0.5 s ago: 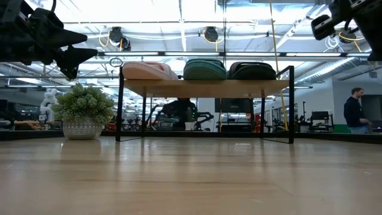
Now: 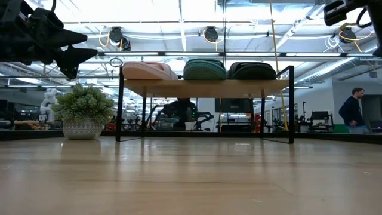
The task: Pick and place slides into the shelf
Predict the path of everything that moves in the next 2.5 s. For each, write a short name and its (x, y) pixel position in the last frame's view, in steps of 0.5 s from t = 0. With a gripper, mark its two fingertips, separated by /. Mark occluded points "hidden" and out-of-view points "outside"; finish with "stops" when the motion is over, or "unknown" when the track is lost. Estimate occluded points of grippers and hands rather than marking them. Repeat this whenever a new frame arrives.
robot's right gripper: outside (349, 26)/(329, 41) (311, 46)/(300, 55) (313, 37)/(302, 49) stops

